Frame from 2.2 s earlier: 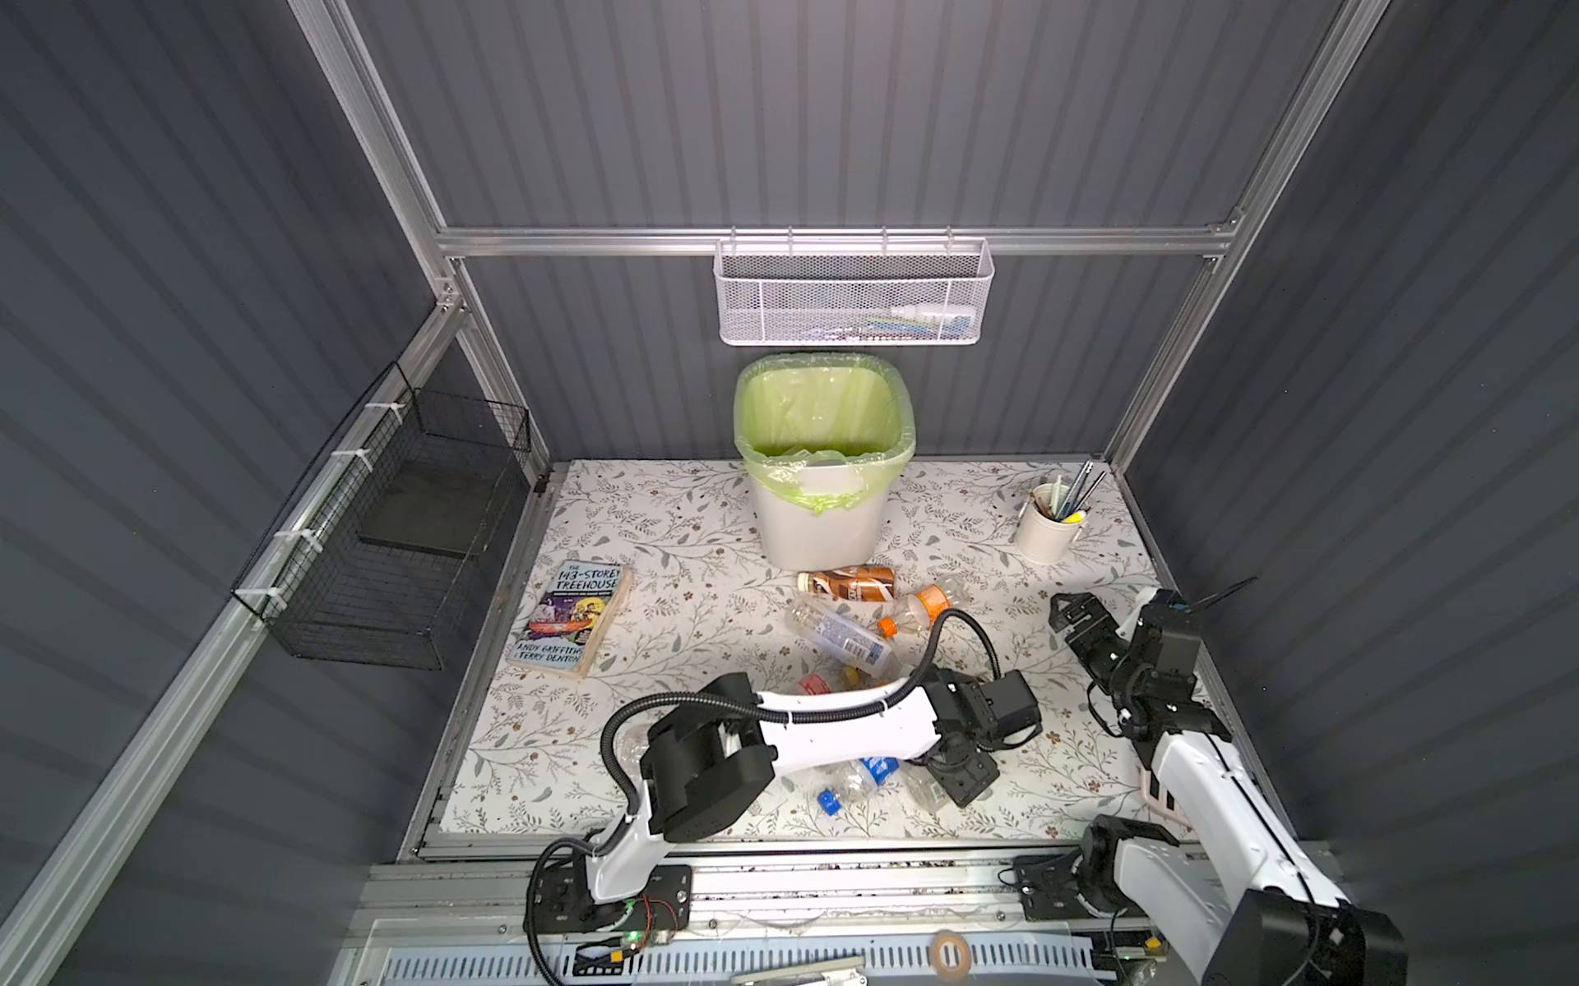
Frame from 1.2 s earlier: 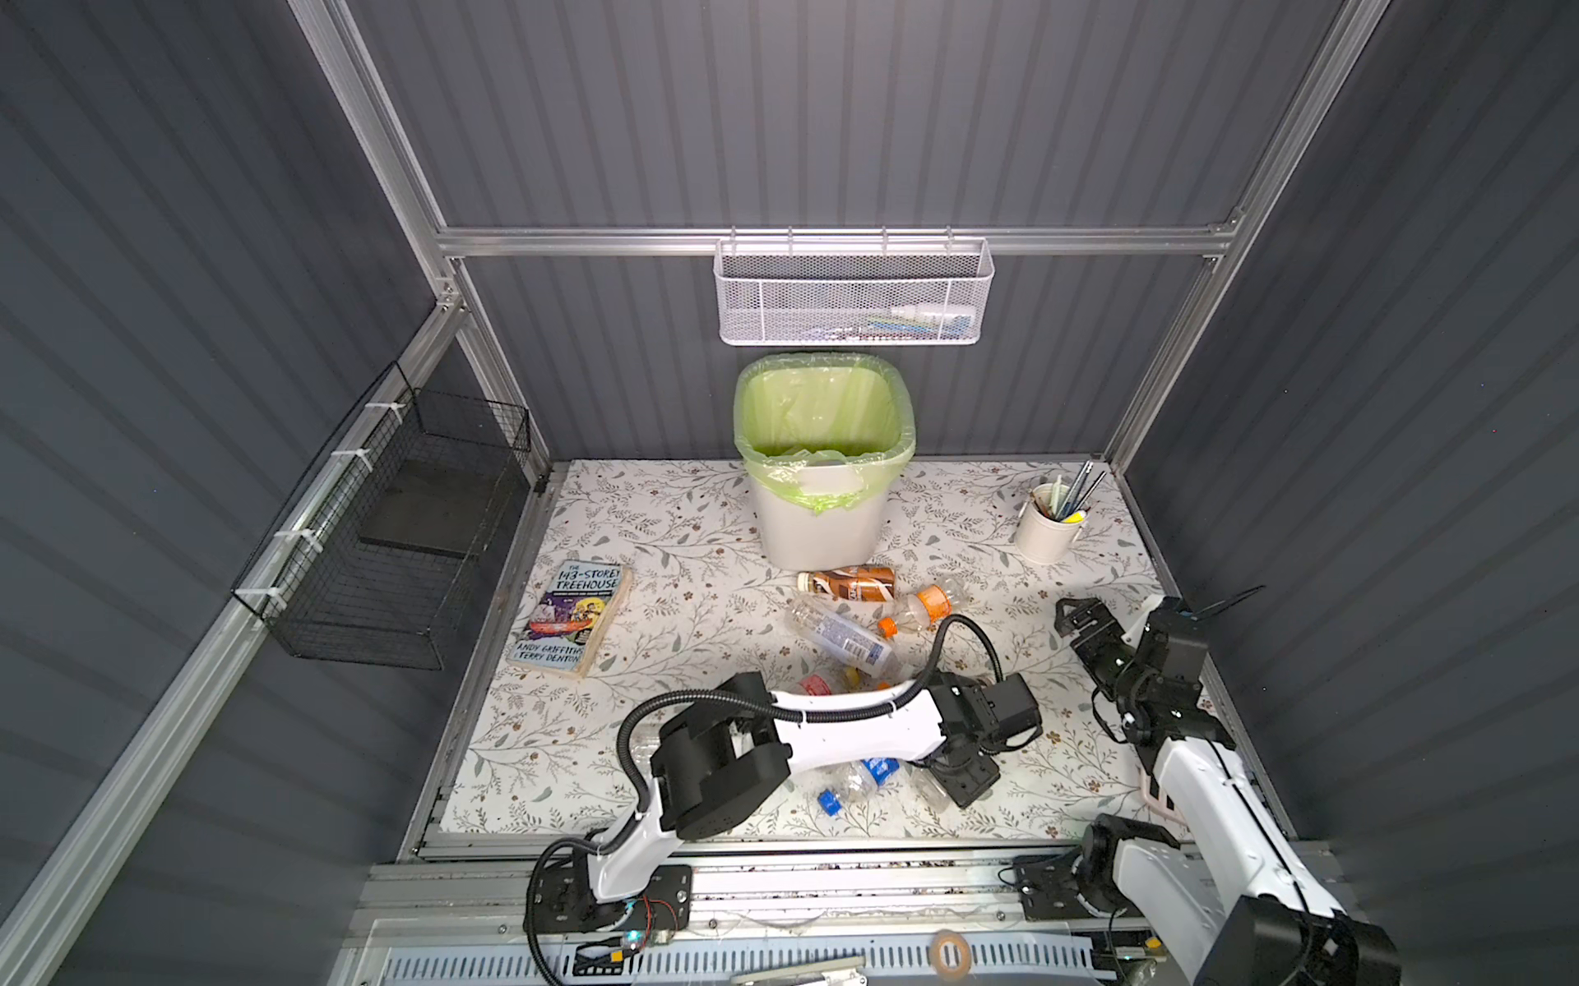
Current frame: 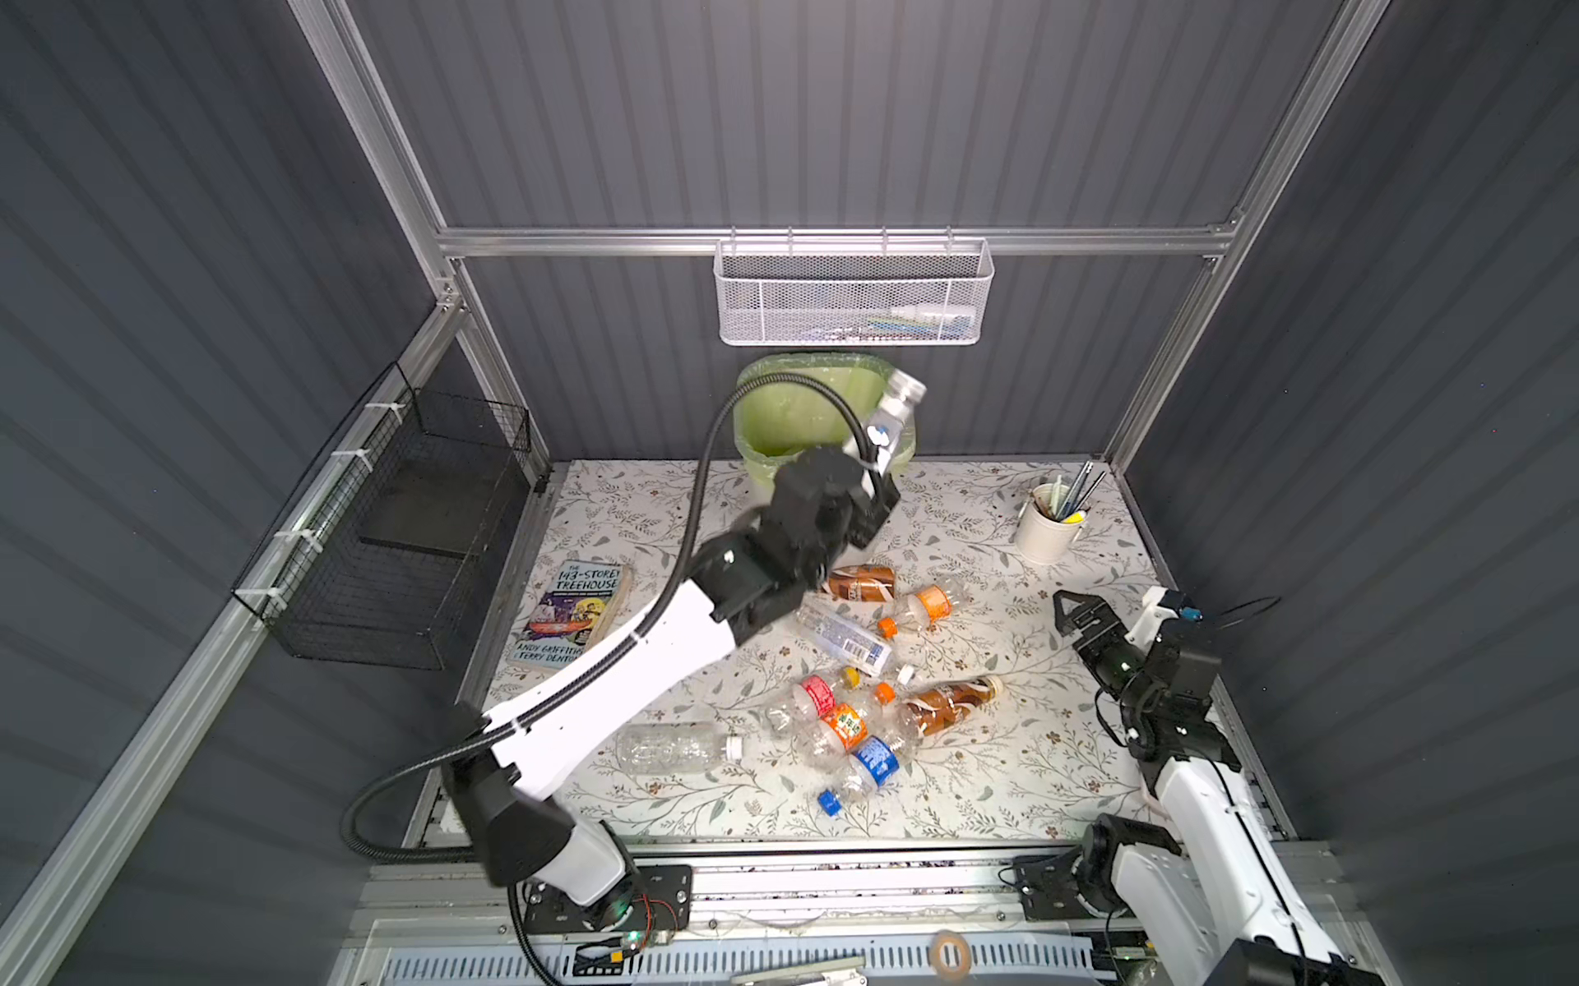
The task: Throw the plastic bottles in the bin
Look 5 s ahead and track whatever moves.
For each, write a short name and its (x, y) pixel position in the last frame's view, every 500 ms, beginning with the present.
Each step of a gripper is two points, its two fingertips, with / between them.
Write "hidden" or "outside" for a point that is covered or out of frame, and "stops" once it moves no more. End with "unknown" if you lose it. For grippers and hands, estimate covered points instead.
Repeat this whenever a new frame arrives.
orange-label bottle: (918, 609) (918, 609) (918, 609) (918, 609) (918, 609) (927, 612) (942, 613) (967, 573) (949, 414) hidden hidden
left gripper: (893, 458)/(864, 446) (847, 497)/(820, 488) (802, 536)/(775, 531) (752, 571)/(725, 568) (722, 590)/(691, 585) (720, 597)/(688, 592) (722, 597)/(690, 592) (723, 599)/(691, 594) (724, 603)/(692, 598) (727, 607)/(695, 602) (722, 616)/(694, 604)
right gripper: (1056, 592)/(1058, 629) (1029, 594)/(1032, 628) (1001, 597)/(1006, 627) (970, 593)/(976, 621) (932, 585)/(946, 617) (920, 593)/(941, 626) (930, 595)/(952, 626) (957, 552)/(977, 584) (939, 389)/(958, 429) (927, 347)/(929, 388) (955, 441)/(957, 478)

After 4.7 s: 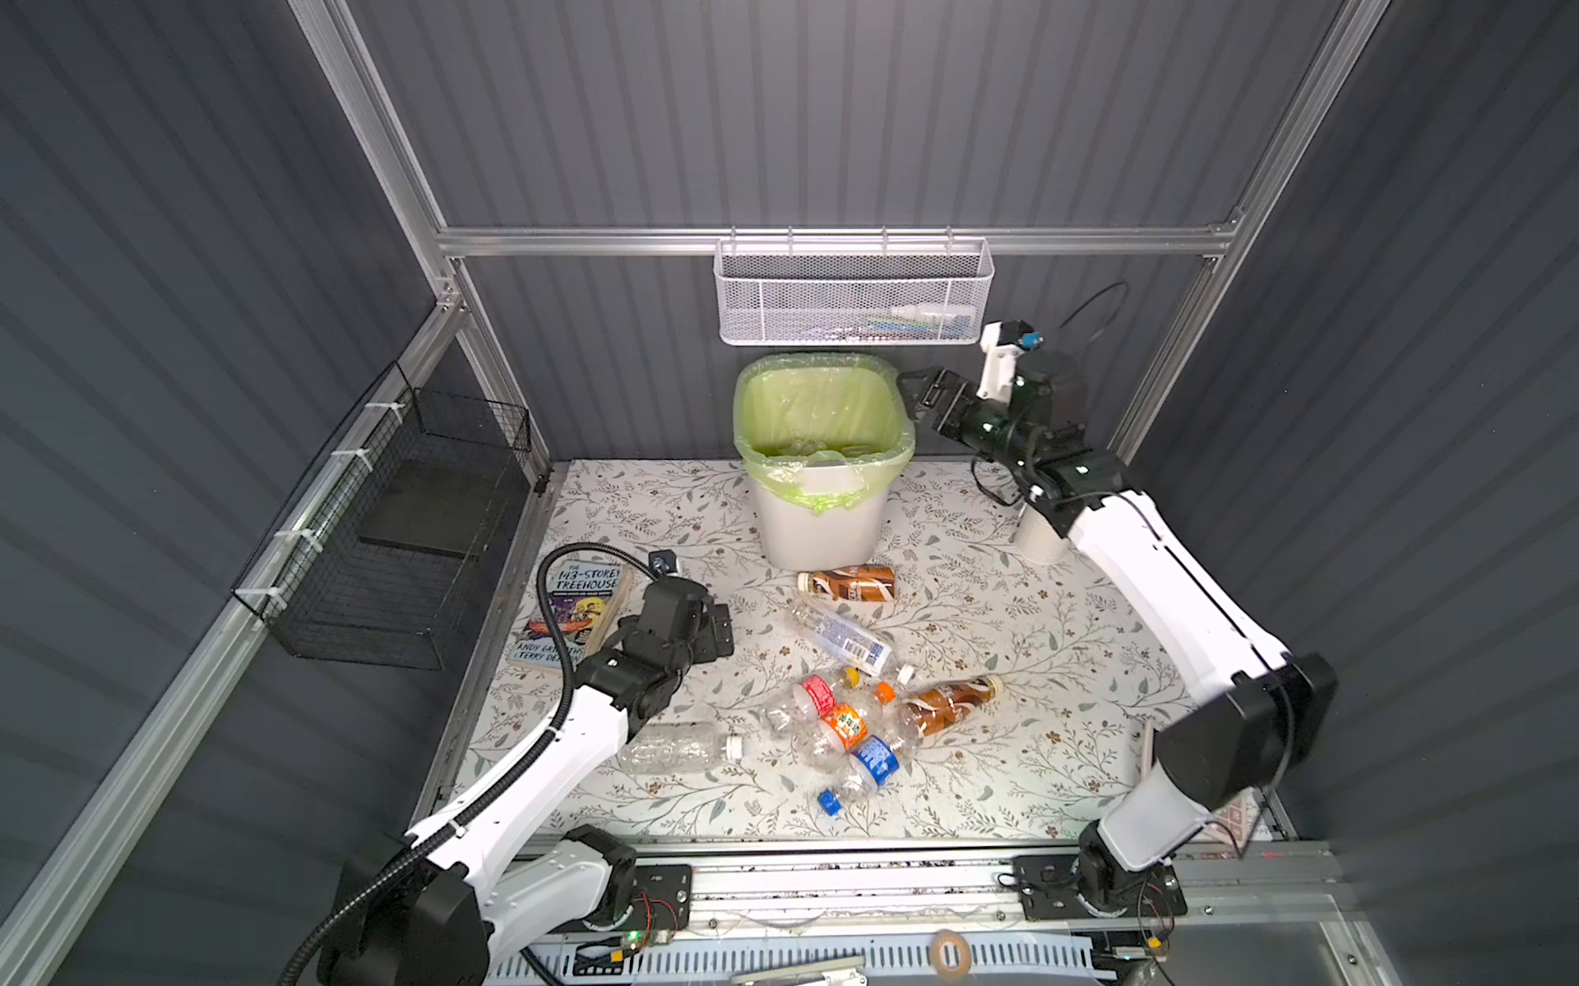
clear unlabelled bottle with white cap: (676, 747) (676, 747) (676, 747) (677, 745) (682, 737) (688, 728) (693, 591) (737, 411) (822, 442) hidden hidden
left gripper: (728, 609)/(696, 604) (713, 626)/(685, 611) (677, 669)/(650, 652) (653, 726)/(639, 696) (664, 734)/(665, 701) (675, 741)/(690, 707) (691, 603)/(694, 584) (747, 402)/(715, 414) (778, 367)/(748, 377) (759, 472)/(733, 478) (738, 535)/(710, 538)
right gripper: (935, 372)/(925, 412) (970, 482)/(974, 518) (1001, 560)/(1001, 591) (1010, 570)/(1007, 599) (1013, 571)/(1010, 600) (1016, 572)/(1014, 601) (1031, 573)/(1026, 604) (1040, 579)/(1035, 611) (1035, 592)/(1032, 622) (1002, 626)/(1006, 653) (968, 663)/(981, 695)

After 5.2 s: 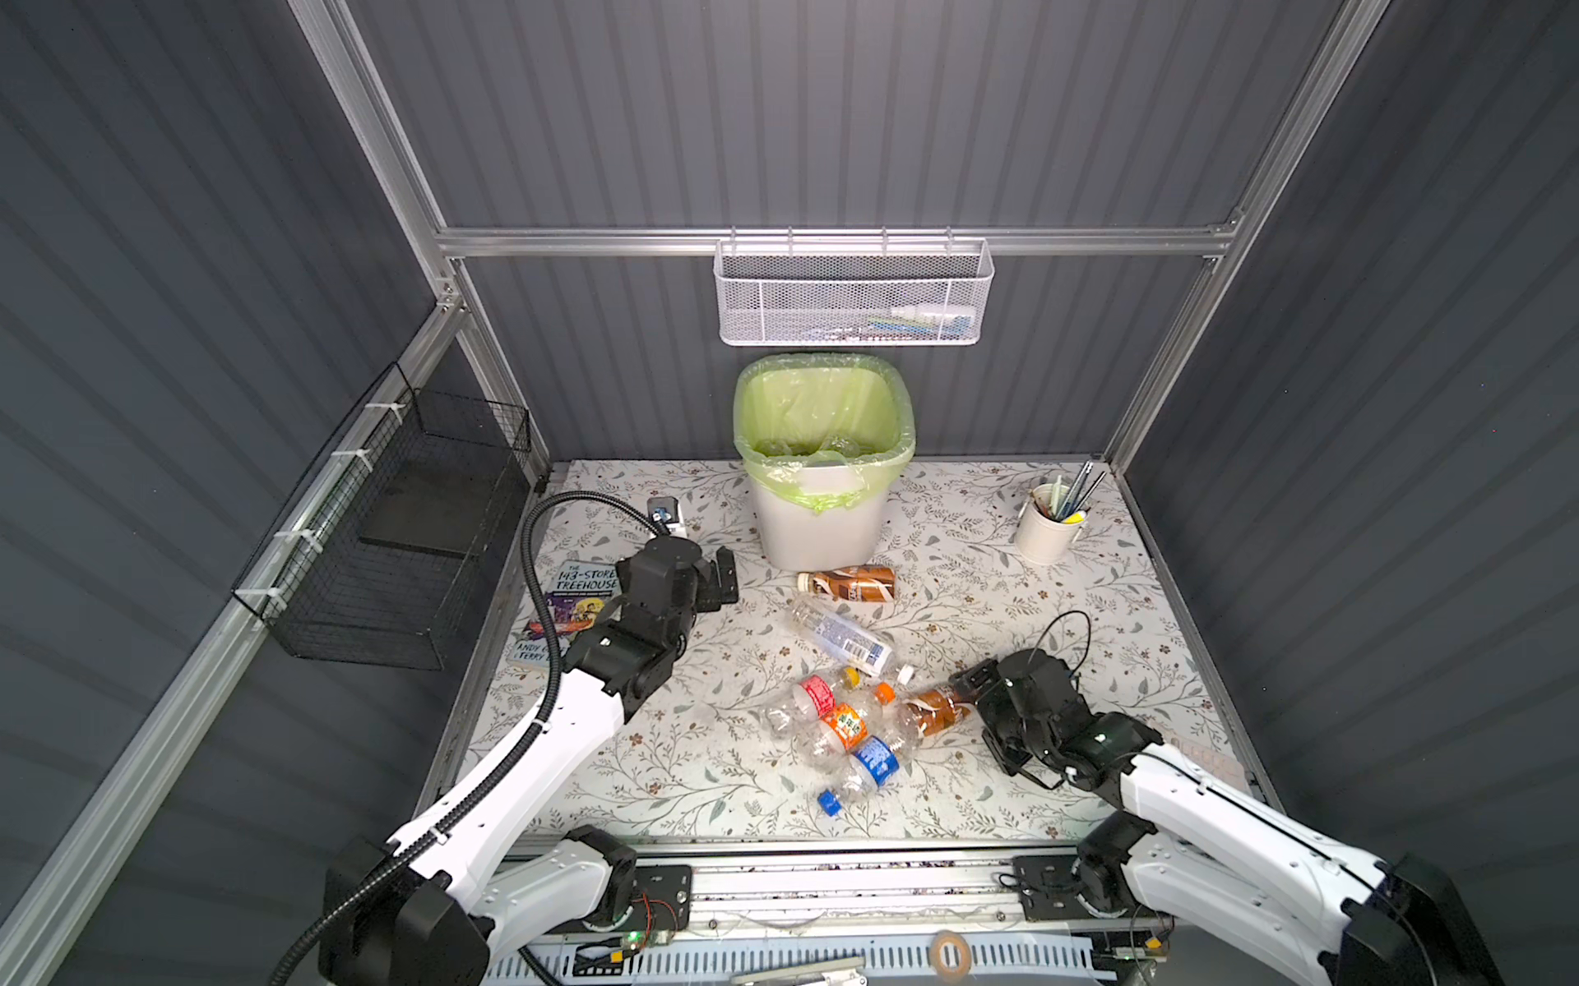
brown coffee bottle: (950, 705) (950, 705) (950, 707) (966, 685) (1017, 558) (992, 476) (907, 463) (821, 451) (804, 449) stops
left gripper: (730, 552)/(701, 555) (723, 562)/(693, 564) (716, 564)/(687, 567) (715, 569)/(686, 570) (721, 588)/(692, 585) (741, 609)/(713, 604) (768, 626)/(741, 621) (794, 642)/(769, 638) (838, 712)/(809, 693) (886, 794)/(851, 759) (882, 791)/(851, 760)
right gripper: (955, 678)/(972, 712) (933, 675)/(952, 725) (935, 686)/(952, 727) (951, 669)/(967, 705) (995, 551)/(1010, 587) (1011, 495)/(1023, 532) (1002, 519)/(1010, 556) (994, 542)/(997, 579) (1007, 564)/(1006, 598) (1026, 584)/(1021, 616) (1034, 585)/(1031, 616)

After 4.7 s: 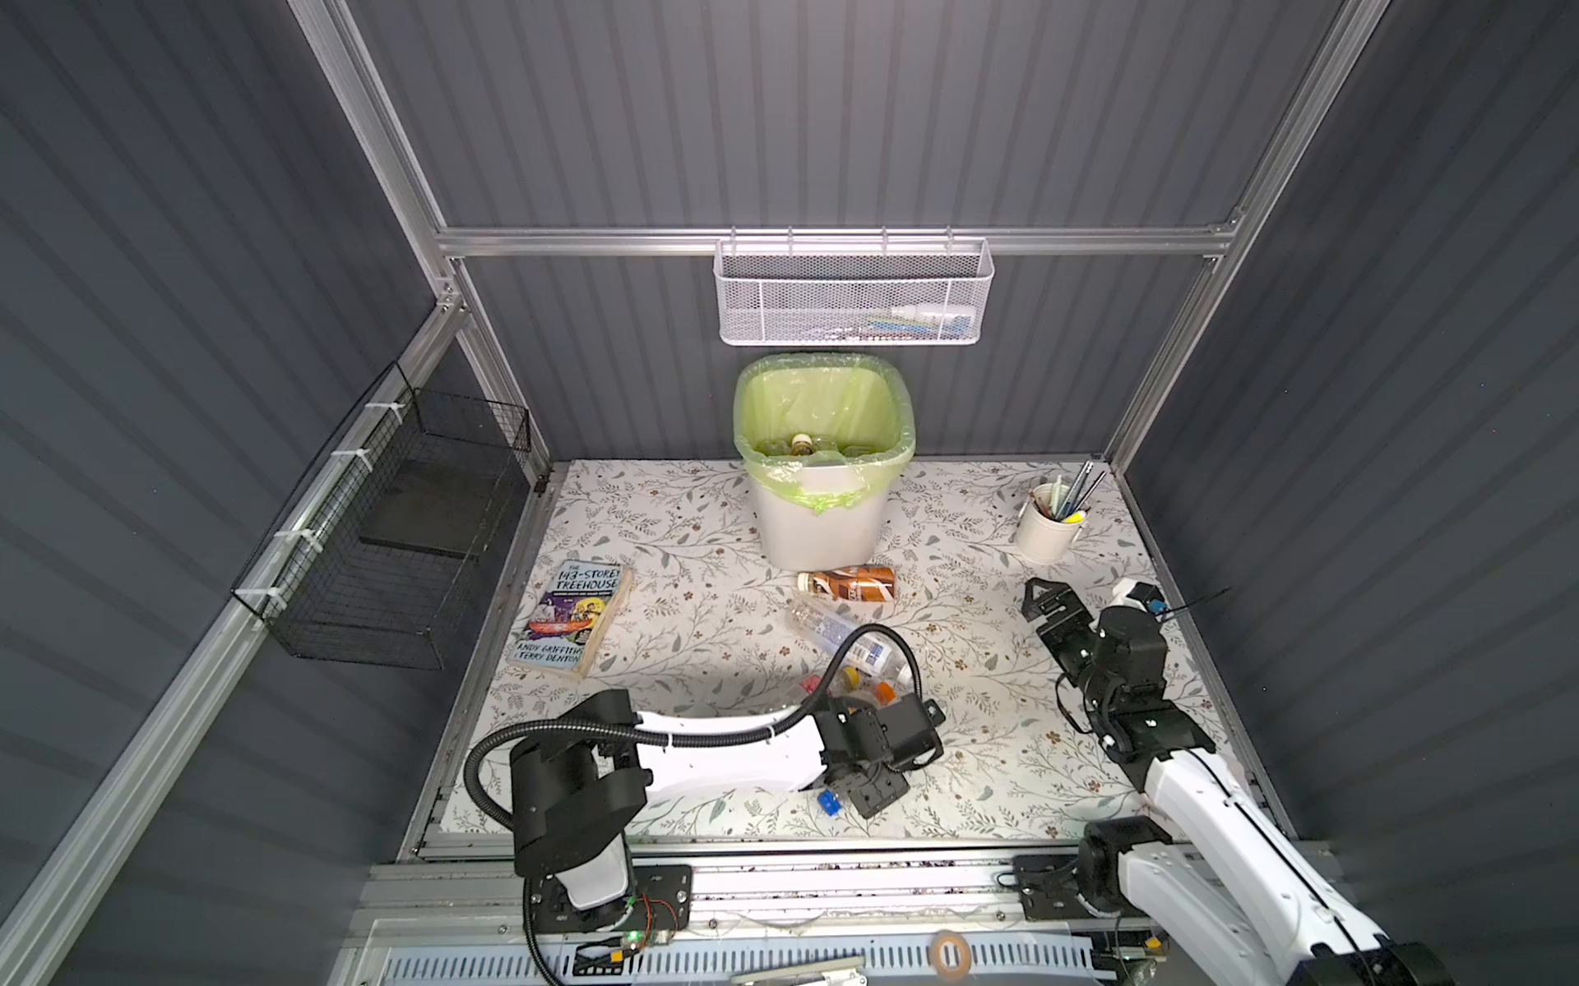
blue-label bottle: (866, 769) (866, 769) (866, 769) hidden (824, 434) (831, 429) (844, 422) stops
left gripper: (883, 794)/(849, 759) (882, 789)/(853, 761) (887, 775)/(864, 751) (889, 677)/(867, 655) (873, 470)/(845, 457) (840, 444)/(811, 436) (797, 539)/(769, 535) (774, 602)/(747, 598) (768, 622)/(741, 617) stops
right gripper: (1029, 582)/(1026, 614) (1038, 586)/(1034, 617) (1045, 588)/(1040, 619) (1044, 583)/(1040, 617) (1038, 575)/(1037, 611) (1030, 575)/(1032, 611) (1018, 580)/(1024, 615) (984, 595)/(993, 627) (920, 644)/(935, 673) (886, 680)/(905, 709) (878, 697)/(900, 725)

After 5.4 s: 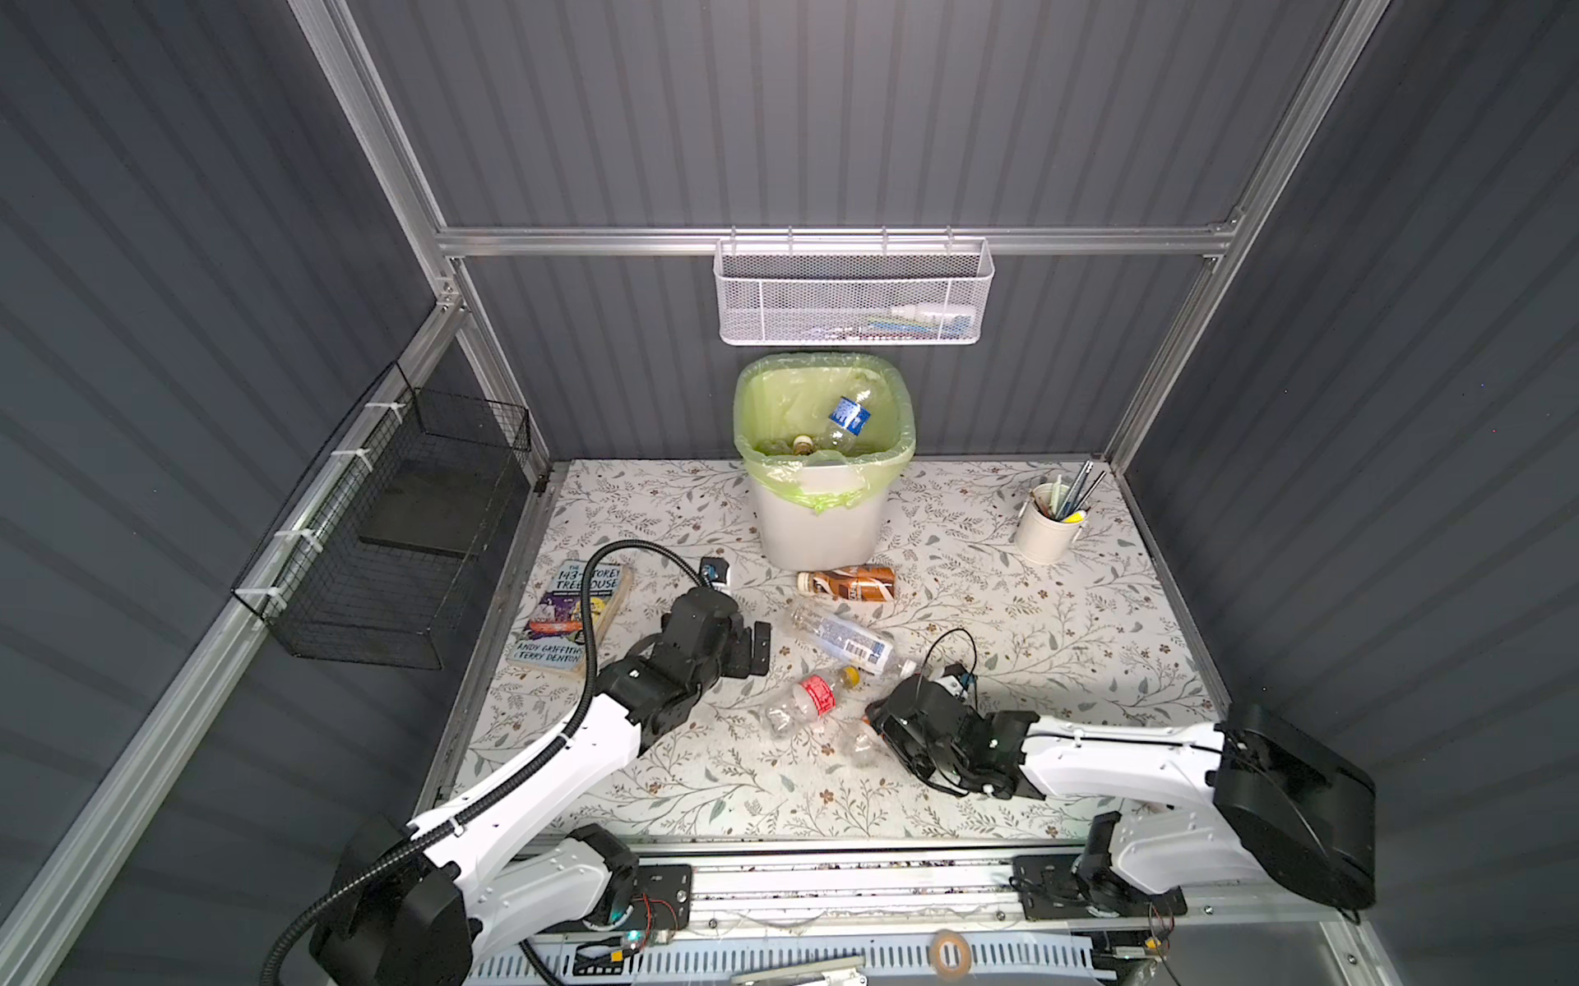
orange soda bottle: (886, 722) (872, 569) (859, 416) (812, 391) (770, 426) stops
red-label bottle with yellow cap: (812, 700) (812, 700) (812, 700) (812, 700) (812, 700) (812, 700) (812, 700) (812, 700) (814, 695) (811, 573) (807, 451)
left gripper: (765, 626)/(738, 621) (764, 629)/(737, 624) (763, 632)/(736, 627) (761, 634)/(734, 629) (760, 634)/(733, 629) (789, 656)/(765, 651) (817, 715)/(794, 685) (819, 722)/(797, 690) (817, 715)/(797, 693) (817, 601)/(791, 585) (817, 486)/(786, 478)
right gripper: (871, 710)/(896, 737) (857, 560)/(882, 592) (842, 410)/(869, 447) (888, 372)/(896, 408) (920, 458)/(933, 500) (908, 587)/(920, 619) (943, 582)/(947, 619) (947, 582)/(952, 619) (955, 587)/(957, 621) (959, 586)/(964, 622) (964, 584)/(971, 623)

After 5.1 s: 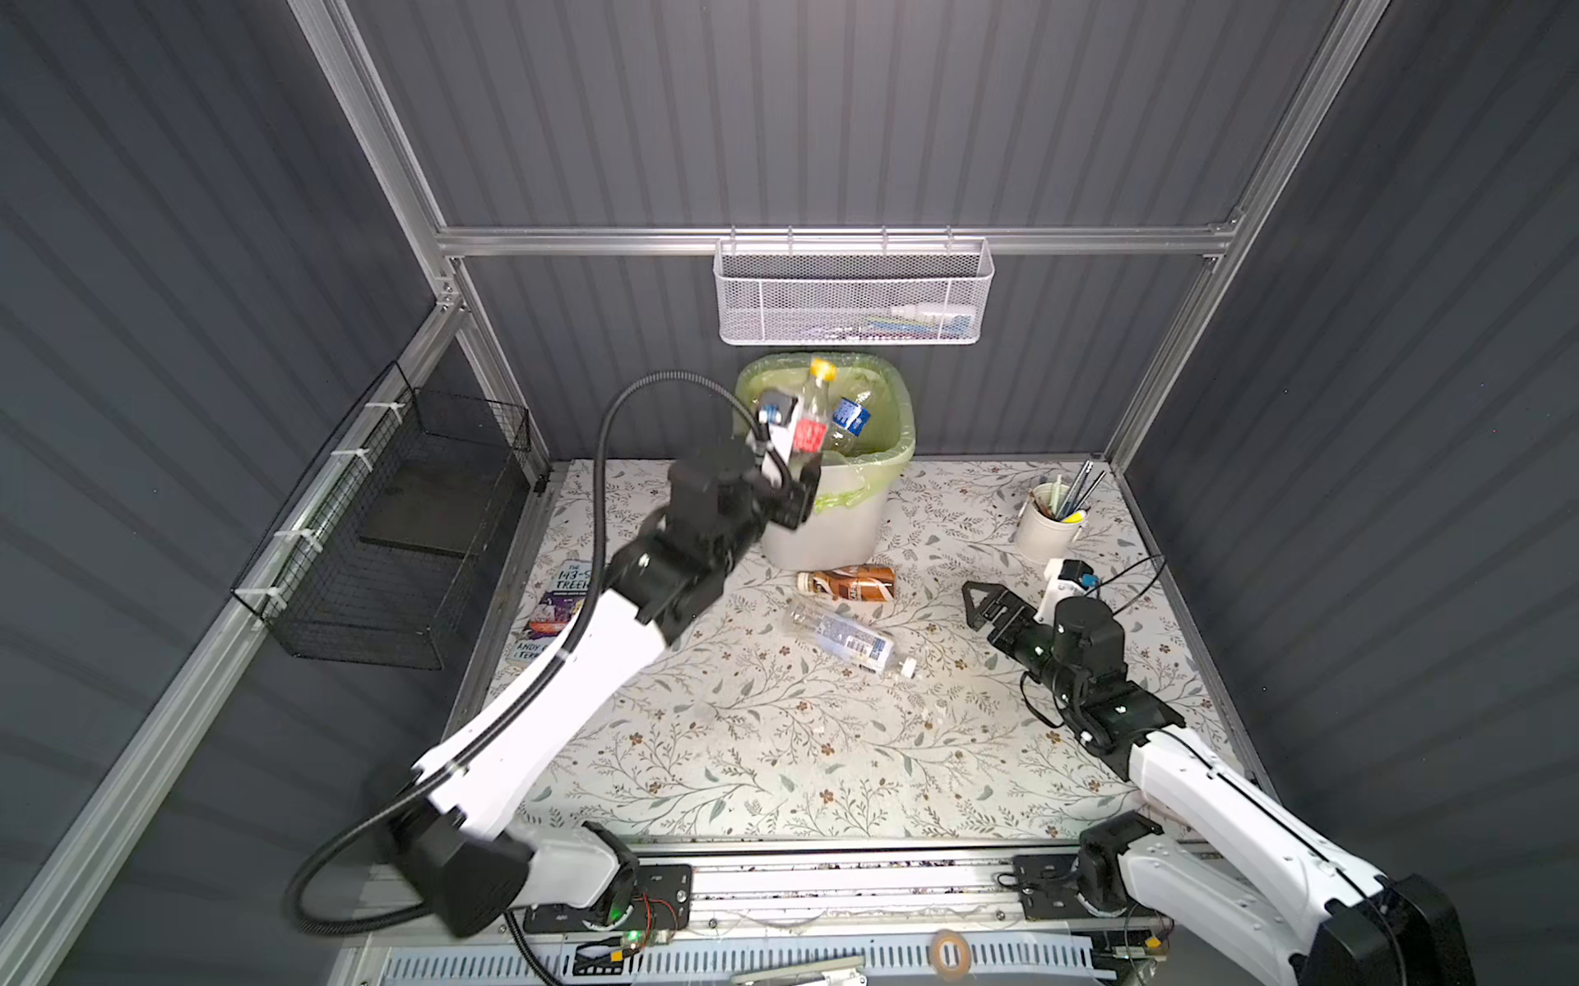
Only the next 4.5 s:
clear bottle with pale label: (851, 643) (851, 643) (851, 643) (851, 643) (853, 642) (862, 638) (871, 634) (853, 565) (836, 496) (822, 441)
left gripper: (817, 463)/(785, 456) (822, 446)/(790, 438) (787, 495)/(758, 493) (738, 560)/(708, 561) (718, 590)/(688, 587) (717, 595)/(687, 591) (715, 599)/(686, 594) stops
right gripper: (965, 584)/(972, 624) (968, 595)/(976, 634) (936, 600)/(946, 638) (869, 614)/(885, 649) (839, 636)/(853, 672) (863, 635)/(863, 669) (888, 634)/(873, 666) (886, 552)/(882, 586) (885, 470)/(891, 507) (883, 404)/(898, 444)

